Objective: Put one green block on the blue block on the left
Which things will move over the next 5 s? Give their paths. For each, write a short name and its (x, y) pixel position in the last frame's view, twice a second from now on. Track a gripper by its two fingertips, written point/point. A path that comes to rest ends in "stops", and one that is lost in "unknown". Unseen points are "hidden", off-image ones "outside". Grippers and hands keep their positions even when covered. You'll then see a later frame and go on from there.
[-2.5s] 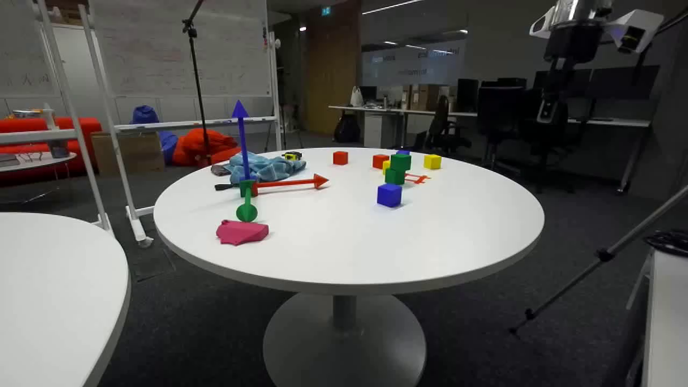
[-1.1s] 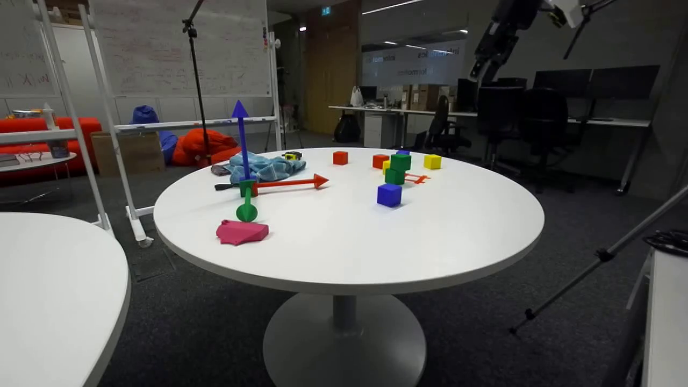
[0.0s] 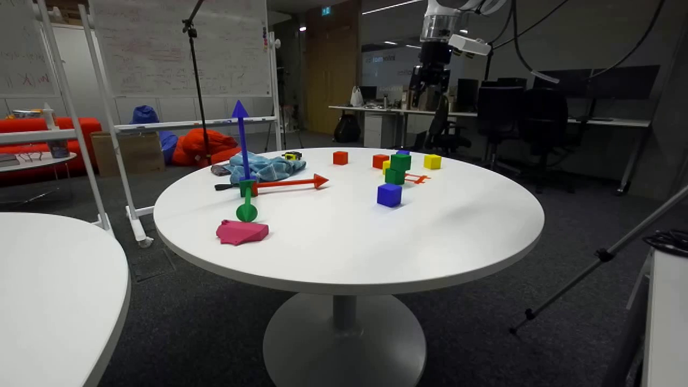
green block: (400, 162) (400, 162) (400, 162) (400, 162) (400, 162) (399, 163) (398, 163) (395, 156) (394, 143) (395, 139) (394, 147)
gripper: (433, 109)/(416, 110) (423, 119)/(405, 121) (421, 136)/(404, 139) (412, 144)/(396, 147) (407, 146)/(392, 149) (408, 154)/(394, 158) (404, 157)/(396, 159) (402, 153)/(394, 155) (400, 135)/(392, 136) (402, 129)/(393, 128) (394, 134)/(384, 134)

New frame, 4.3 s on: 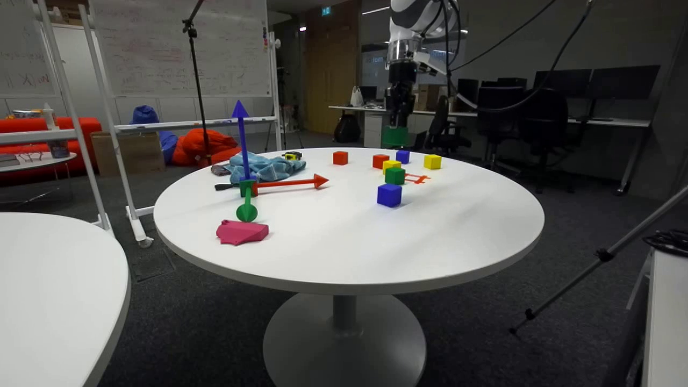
green block: (396, 137) (394, 144) (393, 152) (393, 159) (393, 165) (393, 167) (391, 170) (389, 173) stops
gripper: (402, 130)/(394, 129) (396, 132)/(386, 131) (396, 142)/(386, 142) (400, 154)/(390, 154) (402, 159)/(391, 159) (401, 160)/(390, 160) (399, 164)/(388, 164) (396, 166)/(385, 166) (398, 170)/(387, 170) (403, 168)/(385, 168) (406, 163)/(385, 164)

